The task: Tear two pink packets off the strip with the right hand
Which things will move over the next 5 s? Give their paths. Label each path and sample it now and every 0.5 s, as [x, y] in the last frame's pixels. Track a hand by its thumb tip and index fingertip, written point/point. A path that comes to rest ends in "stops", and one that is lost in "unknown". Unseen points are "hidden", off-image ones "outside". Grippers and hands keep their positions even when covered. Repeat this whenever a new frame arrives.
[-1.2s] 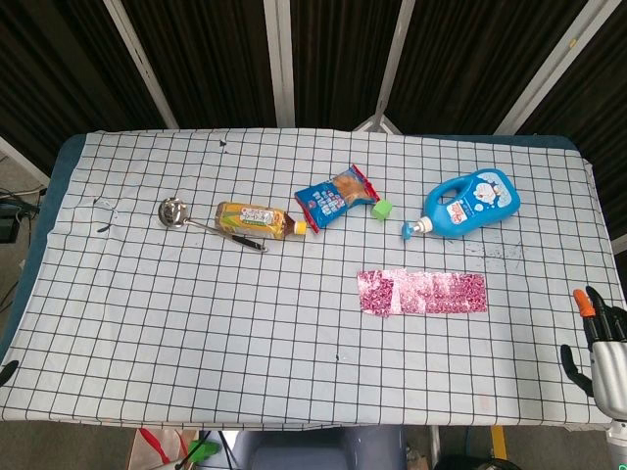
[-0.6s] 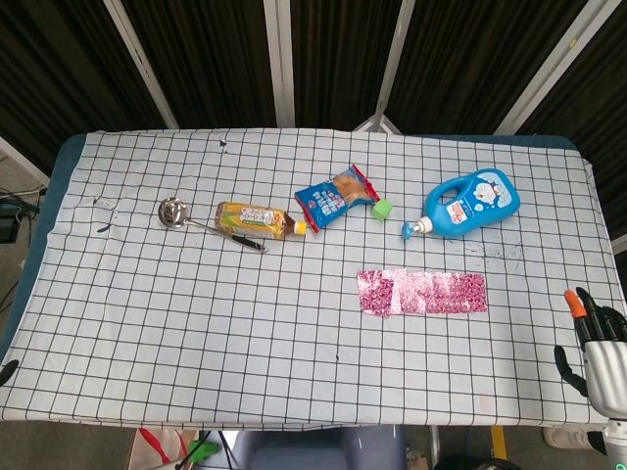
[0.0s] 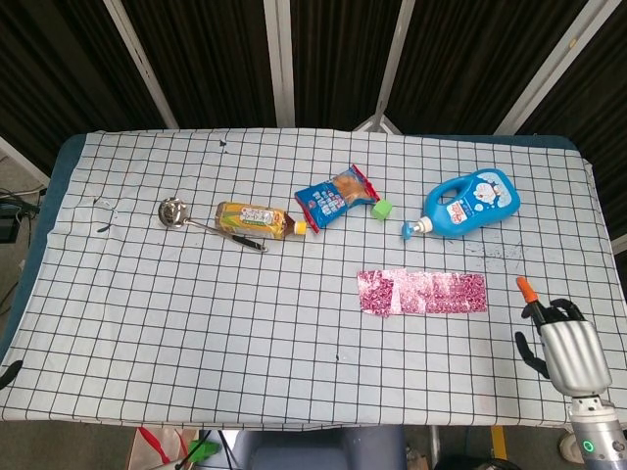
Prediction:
pink patterned packet: [371, 291] [371, 291] [371, 291] [372, 291] [370, 291] [361, 292] [338, 295] [327, 296] stops
right robot hand: [519, 334]/[520, 279] [461, 314]/[443, 272] [412, 316]/[391, 281] [399, 320]/[379, 290] [394, 323]/[376, 297] [382, 324]/[364, 299] [360, 327]/[343, 303] [358, 320]/[341, 294] [378, 316]/[360, 287] [391, 318]/[376, 292] [395, 322]/[379, 297]

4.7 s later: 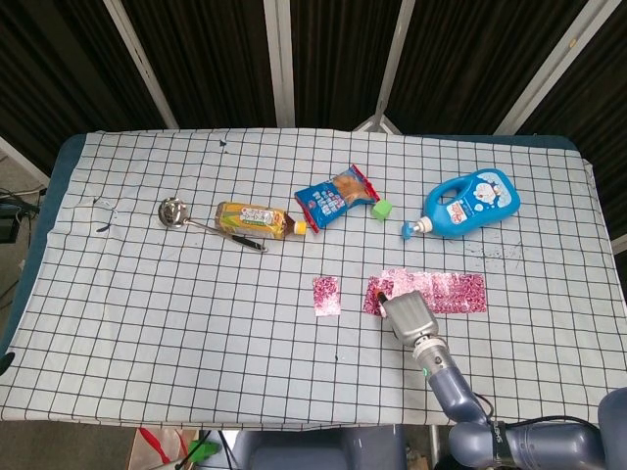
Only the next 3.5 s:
pink patterned packet: [378, 297] [378, 302] [371, 315] [368, 336] [369, 348] stops
right robot hand: [394, 319]/[380, 295] [396, 324]/[378, 299] [389, 335]/[368, 309] [391, 354]/[369, 331] [392, 363]/[368, 340] [393, 336]/[372, 301] [506, 337]/[503, 283] [547, 362]/[549, 306]

